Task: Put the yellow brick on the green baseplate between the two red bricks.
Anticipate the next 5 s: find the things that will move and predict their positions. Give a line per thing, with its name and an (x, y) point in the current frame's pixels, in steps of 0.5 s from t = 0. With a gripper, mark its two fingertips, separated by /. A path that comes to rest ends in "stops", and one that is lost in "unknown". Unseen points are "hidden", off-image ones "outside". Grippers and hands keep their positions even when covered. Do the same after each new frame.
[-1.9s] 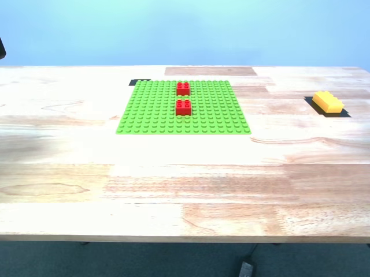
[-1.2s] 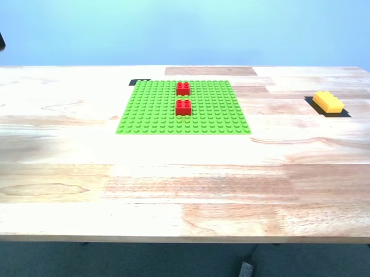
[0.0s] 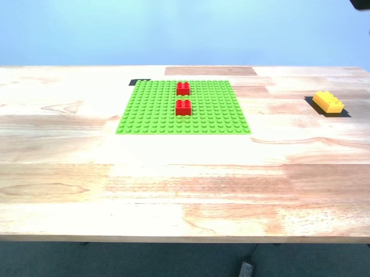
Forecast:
yellow brick: (328, 102) (328, 102) (328, 102) (329, 102) (329, 102) (328, 82) (289, 32) (231, 39) (200, 62) (186, 87) (184, 96)
right gripper: outside (341, 48)/(369, 50) (323, 83)/(353, 84) (322, 92)/(347, 90) (321, 100)/(341, 96) (319, 86)/(336, 80) (282, 40)/(293, 33) (227, 49)/(233, 42) (198, 72)/(201, 64) (186, 95)/(187, 87) (184, 103)/(184, 95)

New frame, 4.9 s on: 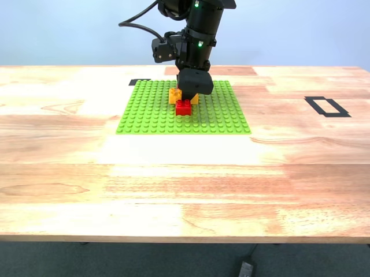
right gripper: (184, 103)/(184, 95) (183, 103)/(184, 95) (187, 104)/(187, 95) (182, 86)/(183, 77) (184, 82)/(184, 77) (184, 85)/(185, 83) (183, 88)/(184, 86) (182, 94)/(183, 91) (182, 94)/(183, 92) (186, 78)/(187, 75) (197, 18)/(198, 17)

